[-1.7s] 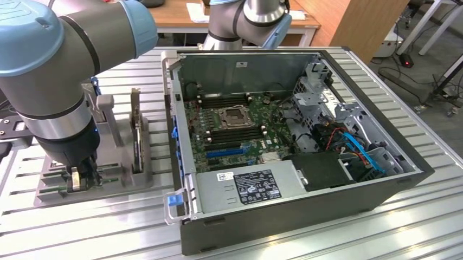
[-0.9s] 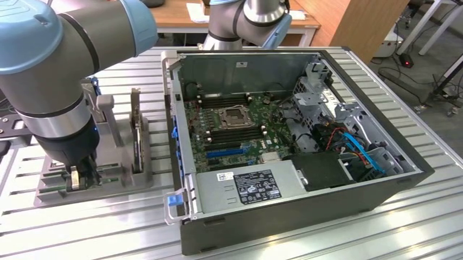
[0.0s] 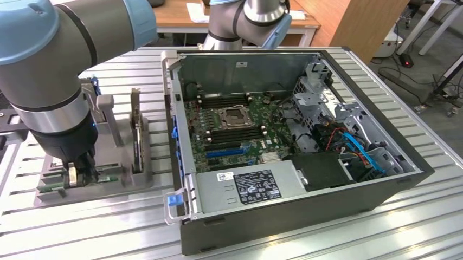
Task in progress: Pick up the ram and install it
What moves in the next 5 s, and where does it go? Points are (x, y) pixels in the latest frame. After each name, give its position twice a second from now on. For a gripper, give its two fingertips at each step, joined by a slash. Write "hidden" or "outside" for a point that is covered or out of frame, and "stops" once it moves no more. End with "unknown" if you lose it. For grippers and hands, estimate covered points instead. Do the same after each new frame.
green RAM stick: (77, 183) (76, 182) (75, 181) (74, 179) (72, 177) (70, 174) (68, 170) (65, 167) (63, 164) (60, 160) (58, 156)
gripper: (92, 180)/(92, 180) (91, 178)/(91, 179) (90, 177)/(90, 177) (89, 175)/(89, 175) (88, 173)/(88, 173) (86, 170)/(86, 170) (84, 166)/(84, 167) (82, 163)/(82, 163) (80, 159)/(80, 160) (78, 156)/(78, 156) (76, 152)/(76, 152)

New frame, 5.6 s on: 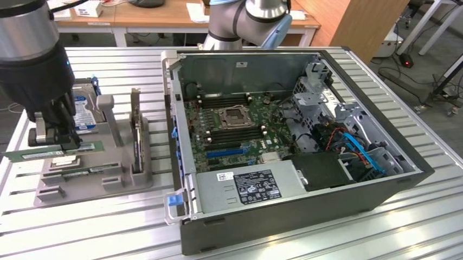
green RAM stick: (54, 152) (51, 148) (48, 144) (46, 140) (43, 137) (40, 133) (38, 129) (36, 126) (35, 124) stops
gripper: (73, 147)/(73, 148) (71, 143)/(70, 144) (68, 139)/(68, 140) (66, 136)/(66, 136) (64, 132)/(64, 132) (62, 129)/(62, 129) (60, 125)/(60, 126) (58, 122)/(58, 122) (56, 119)/(56, 119) stops

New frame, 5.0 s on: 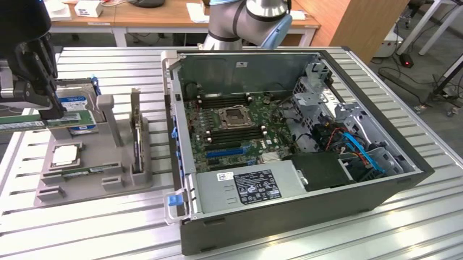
green RAM stick: (33, 122) (35, 122) (40, 122) (46, 121) (52, 121) (57, 120) (65, 119) (74, 118) (83, 118) (92, 117) (102, 116)
gripper: (55, 117)/(55, 117) (55, 117)/(55, 117) (60, 116)/(60, 117) (65, 116)/(65, 116) (70, 115)/(70, 116) (77, 115)/(77, 115) (85, 114)/(85, 115) (94, 114)/(94, 114) (102, 113)/(102, 113) (111, 112)/(111, 113) (120, 112)/(120, 112)

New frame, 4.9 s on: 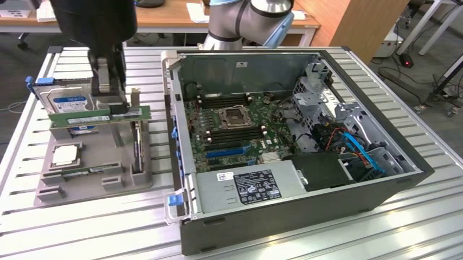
green RAM stick: (100, 116) (108, 116) (117, 115) (127, 114) (134, 114) (142, 113) (151, 113) (160, 112) (170, 111) (179, 110) (187, 109)
gripper: (119, 112)/(119, 112) (127, 111)/(127, 111) (135, 110)/(135, 111) (144, 110)/(144, 110) (152, 109)/(152, 109) (159, 108)/(159, 109) (167, 108)/(167, 108) (175, 107)/(176, 107) (186, 106)/(186, 107) (195, 106)/(195, 106) (203, 105)/(203, 105)

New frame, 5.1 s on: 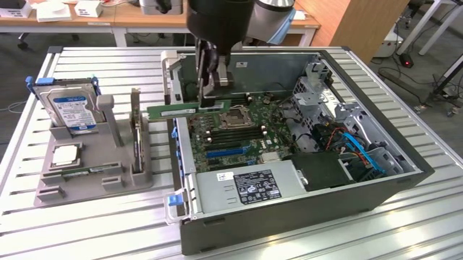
green RAM stick: (189, 109) (200, 108) (212, 108) (223, 106) (230, 106) (237, 105) (244, 105) (250, 104) (255, 104) stops
gripper: (204, 105)/(204, 105) (210, 104)/(210, 105) (229, 103)/(229, 103) (237, 102)/(237, 102) (244, 102)/(244, 102) (250, 101)/(250, 101) (258, 100)/(258, 101) (264, 100)/(264, 100) (269, 100)/(269, 100) stops

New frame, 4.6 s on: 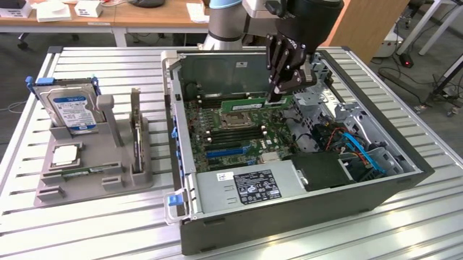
green RAM stick: (257, 104) (256, 103) (254, 100) (252, 96) (250, 92) (249, 90) (248, 92) (248, 94) (247, 95) (248, 95) (253, 95)
gripper: (271, 99)/(271, 100) (270, 98)/(271, 99) (269, 96)/(269, 96) (267, 92)/(267, 92) (265, 88)/(265, 88) (263, 85)/(263, 85) (263, 85)/(263, 85) (262, 88)/(262, 88) (261, 91)/(261, 91) (261, 91)/(261, 91) (266, 91)/(266, 91)

